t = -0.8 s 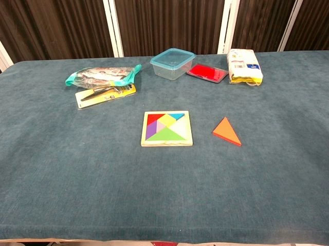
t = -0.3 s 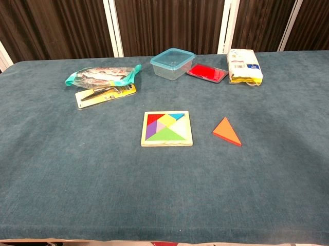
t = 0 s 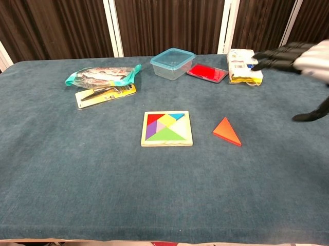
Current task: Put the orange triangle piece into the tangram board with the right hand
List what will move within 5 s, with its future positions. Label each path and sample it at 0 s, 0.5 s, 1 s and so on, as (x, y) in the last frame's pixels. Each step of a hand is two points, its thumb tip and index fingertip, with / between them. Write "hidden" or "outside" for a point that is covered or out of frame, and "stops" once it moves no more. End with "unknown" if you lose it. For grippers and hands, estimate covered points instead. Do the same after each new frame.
orange triangle piece: (227, 132) (227, 132) (227, 132) (228, 133) (229, 132) (213, 111) (187, 104) (178, 114) (177, 119) (177, 122) (177, 124)
right robot hand: (293, 118)/(252, 69) (262, 133)/(228, 109) (248, 137)/(218, 118) (241, 139)/(218, 125) (238, 136)/(220, 125) (221, 115)/(205, 102) (196, 109)/(181, 96) (186, 117)/(173, 105) (185, 122)/(172, 110) (185, 126)/(171, 114) (186, 128)/(171, 116)

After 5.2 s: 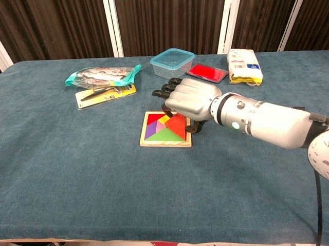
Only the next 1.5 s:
right robot hand: (186, 129)/(172, 116) (188, 128)/(173, 117) (188, 126)/(173, 114) (189, 122)/(173, 109)

